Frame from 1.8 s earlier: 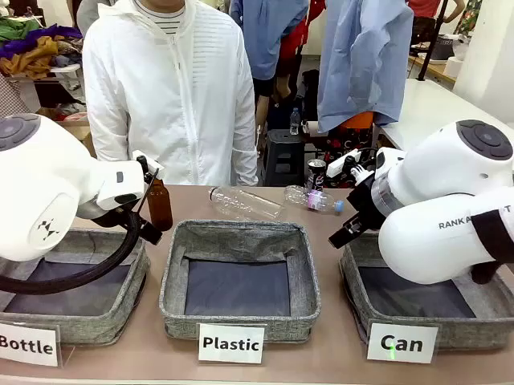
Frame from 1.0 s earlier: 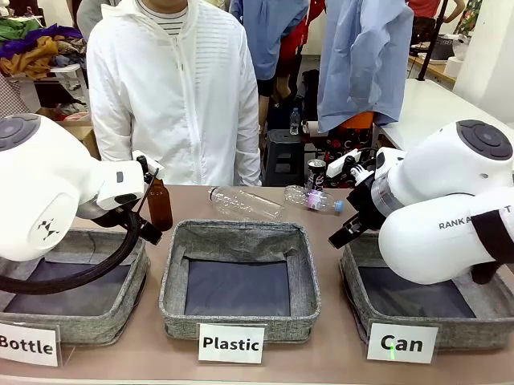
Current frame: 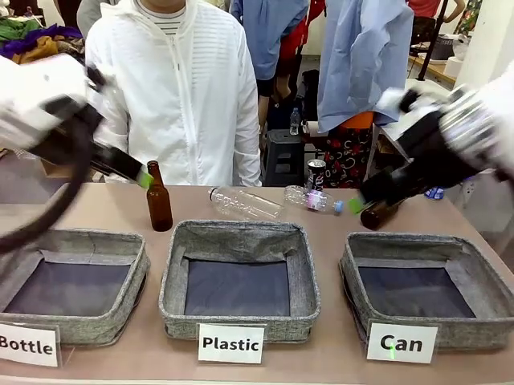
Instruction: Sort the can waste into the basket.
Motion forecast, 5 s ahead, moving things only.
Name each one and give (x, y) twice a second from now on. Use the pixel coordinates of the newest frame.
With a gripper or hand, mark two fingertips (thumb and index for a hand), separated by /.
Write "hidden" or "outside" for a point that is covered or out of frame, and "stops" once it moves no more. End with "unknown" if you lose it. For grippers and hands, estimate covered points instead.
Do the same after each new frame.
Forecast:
brown glass bottle: (159, 201) (159, 201) (159, 201) (159, 201) (159, 201) (154, 196) (115, 175) (42, 228) (20, 262) (34, 278) (48, 280)
hand on the left: outside outside (154, 158)/(148, 168) (164, 169)/(148, 185) (171, 183)/(152, 199) (168, 194)/(155, 202) (133, 175)/(113, 184) (71, 230)/(34, 227) (42, 261)/(2, 253) (38, 268)/(1, 263) (76, 225)/(52, 226)
robot's left gripper: (152, 187)/(120, 175) (7, 169)/(2, 180) outside outside outside outside outside outside outside outside outside
robot's right gripper: (384, 205)/(351, 209) outside outside outside outside (452, 176)/(424, 173) (388, 184)/(362, 195) (385, 173)/(361, 182) (368, 166)/(351, 176) (342, 188)/(328, 198) (333, 174)/(319, 184)

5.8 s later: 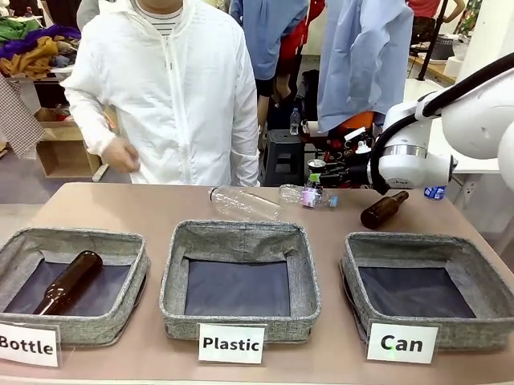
brown glass bottle: (383, 210) (383, 210) (383, 210) (383, 210) (383, 210) (383, 210) (383, 210) (381, 207) (375, 199) (357, 190) (288, 175)
black Pepsi can: (316, 176) (315, 176) (314, 174) (313, 162) (353, 172) (415, 210) (436, 257) (414, 289) stops
hand on the right: outside outside outside outside outside (292, 173)/(296, 178) (348, 177)/(361, 181) (365, 193)/(391, 198) (361, 191)/(387, 197) (344, 185)/(369, 194) (280, 169)/(293, 180)
robot's right gripper: (325, 170)/(311, 178) (317, 169)/(309, 173) (312, 171)/(308, 173) (312, 162)/(307, 165) (345, 156)/(343, 161) (424, 213)/(425, 220) (444, 223)/(447, 239) (453, 225)/(456, 246) (448, 218)/(447, 236) (455, 195)/(465, 178) (467, 179)/(489, 147)

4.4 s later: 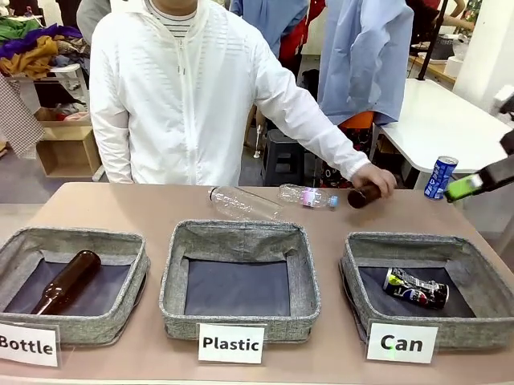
brown glass bottle: (370, 192) (302, 178) (234, 163) (190, 156) (179, 164) (93, 192) (30, 263) (26, 278) (29, 278) stops
hand on the left: outside outside outside (184, 146)/(189, 172) (180, 151)/(178, 178) (111, 191)/(87, 210) (60, 252)/(16, 258) (49, 268)/(2, 268) outside outside outside
hand on the right: (357, 188)/(384, 197) (293, 172)/(308, 183) (228, 155)/(233, 169) (186, 147)/(185, 162) (190, 140)/(198, 148) (217, 175)/(222, 178) (234, 184)/(239, 188) (237, 185)/(242, 190) outside outside outside
robot's right gripper: (447, 198)/(452, 188) (469, 177)/(492, 145) (465, 185)/(485, 155) (467, 185)/(487, 155) (458, 179)/(477, 160) outside outside outside outside/(504, 198) (502, 180)/(483, 192) (488, 176)/(470, 186)

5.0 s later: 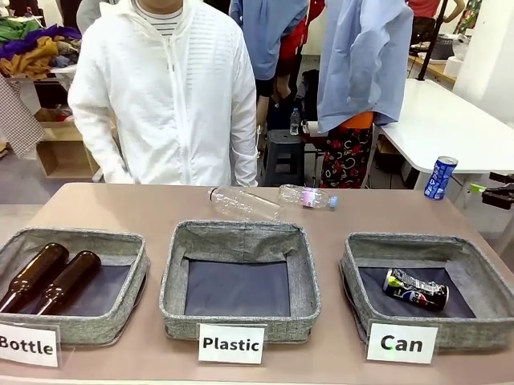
large clear plastic bottle: (246, 205) (246, 205) (246, 205) (246, 205) (246, 205) (246, 205) (246, 205) (246, 205) (250, 185) (250, 196) (246, 236)
blue drink can: (440, 178) (440, 178) (440, 178) (440, 178) (440, 178) (443, 175) (451, 167) (457, 172) (466, 205) (471, 241) (471, 268)
hand on the right: outside outside outside outside (232, 178)/(239, 184) (233, 174)/(237, 184) (236, 193)/(234, 210) (237, 197)/(235, 215) (240, 174)/(238, 190) (242, 183)/(240, 201) (242, 224)/(241, 247)
robot's right gripper: (488, 176)/(470, 186) (471, 172)/(453, 181) (462, 171)/(445, 180) (463, 173)/(445, 182) (453, 174)/(436, 181) (432, 171)/(431, 171) (436, 158)/(434, 159) (436, 158)/(436, 158) (435, 217)/(435, 217) (445, 226)/(465, 245) (450, 226)/(474, 248)

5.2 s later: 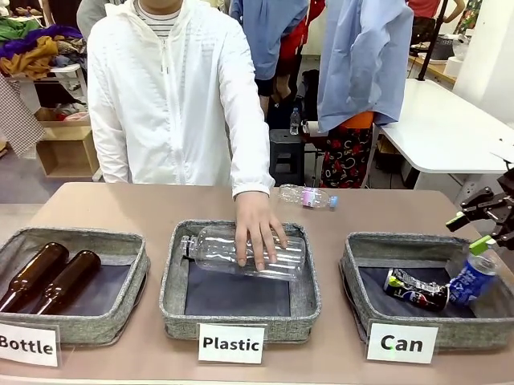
large clear plastic bottle: (245, 253) (238, 292) (235, 297) stops
small plastic bottle with blue cap: (307, 197) (307, 197) (307, 197) (307, 197) (307, 197) (307, 197) (307, 197) (307, 197) (307, 197) (306, 194) (300, 186)
blue drink can: (471, 279) (480, 296) stops
hand on the left: outside outside outside outside outside outside (166, 168)/(165, 176) (238, 168)/(239, 179) (296, 180)/(307, 196) (298, 185)/(310, 201) (292, 177)/(303, 193)
hand on the right: (243, 241)/(242, 265) (241, 206)/(238, 222) (237, 171)/(239, 177) outside outside outside outside outside outside outside outside
robot's right gripper: (449, 228)/(472, 249) (443, 216)/(465, 235) (413, 185)/(421, 173) (399, 200)/(409, 174) stops

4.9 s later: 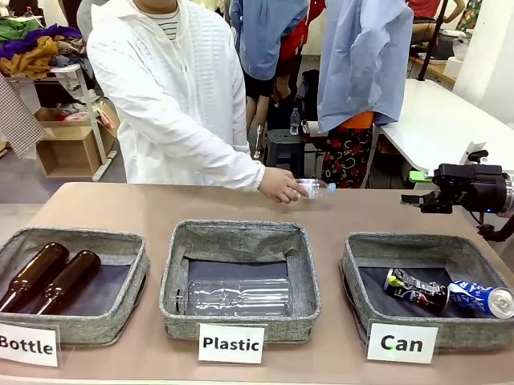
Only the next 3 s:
small plastic bottle with blue cap: (304, 188) (283, 178) (240, 228) (223, 265) stops
hand on the left: (296, 179)/(308, 196) (274, 170)/(282, 181) (232, 228)/(222, 238) (226, 235)/(210, 251) (194, 185)/(189, 194) (155, 156)/(156, 164) outside

